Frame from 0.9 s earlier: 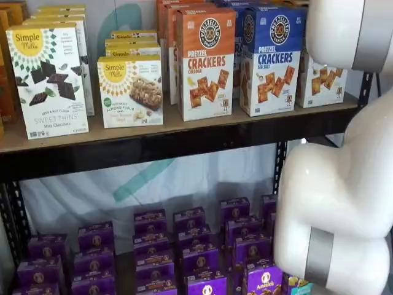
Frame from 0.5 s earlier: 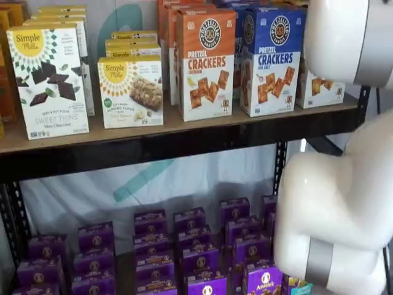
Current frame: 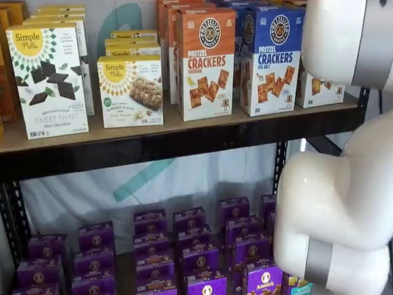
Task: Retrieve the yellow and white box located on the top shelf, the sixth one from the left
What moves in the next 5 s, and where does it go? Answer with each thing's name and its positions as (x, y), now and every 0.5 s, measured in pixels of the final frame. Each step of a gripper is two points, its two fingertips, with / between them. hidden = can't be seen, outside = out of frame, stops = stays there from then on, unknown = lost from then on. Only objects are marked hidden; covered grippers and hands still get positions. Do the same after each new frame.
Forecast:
robot gripper: (306, 60)/(364, 57) (307, 52)/(362, 49) (307, 47)/(361, 44) (308, 44)/(360, 42) (309, 41)/(359, 39) (309, 41)/(359, 38) (310, 40)/(359, 37) (311, 39)/(358, 36) stops

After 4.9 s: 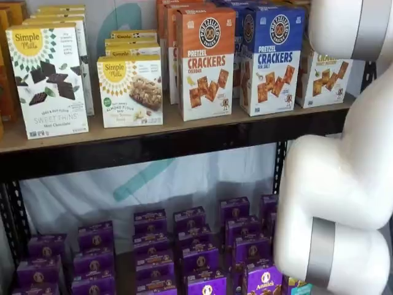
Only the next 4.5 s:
yellow and white pretzel crackers box: (328, 55) (329, 55) (329, 55) (329, 55) (329, 55) (329, 55) (333, 57) (340, 62) (337, 72) (335, 82)
robot gripper: (313, 38)/(356, 36) (314, 39)/(357, 36) (314, 39)/(357, 37) (314, 39)/(357, 37) (314, 39)/(357, 37) (314, 39)/(357, 37) (319, 41)/(363, 39) (324, 45)/(370, 43) (321, 54)/(369, 52) (317, 63)/(368, 61)

